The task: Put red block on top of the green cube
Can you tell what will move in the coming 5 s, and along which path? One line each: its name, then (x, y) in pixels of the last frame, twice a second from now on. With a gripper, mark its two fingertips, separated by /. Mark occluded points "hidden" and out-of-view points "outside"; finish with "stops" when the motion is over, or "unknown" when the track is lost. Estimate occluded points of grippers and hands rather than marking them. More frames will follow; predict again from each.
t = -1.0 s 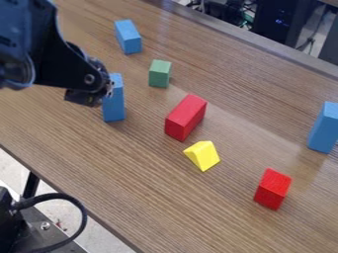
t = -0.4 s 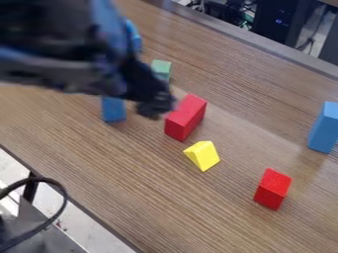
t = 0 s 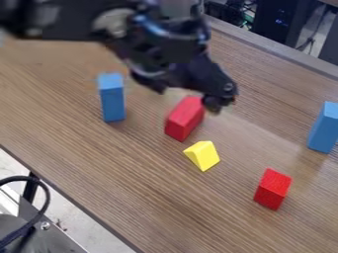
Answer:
long red rectangular block: (185, 117) (185, 117) (185, 117) (185, 117) (185, 117) (182, 116) (183, 101) (181, 67) (171, 54) (166, 56) (162, 58)
black robot gripper: (160, 92)/(213, 111) (168, 95)/(214, 113) (171, 98)/(212, 114) (174, 101)/(211, 118) (173, 102)/(208, 119) (171, 106)/(198, 119) (171, 93)/(197, 103) (168, 60)/(197, 67) (158, 50)/(187, 54) (154, 52)/(182, 56) (150, 54)/(177, 59)

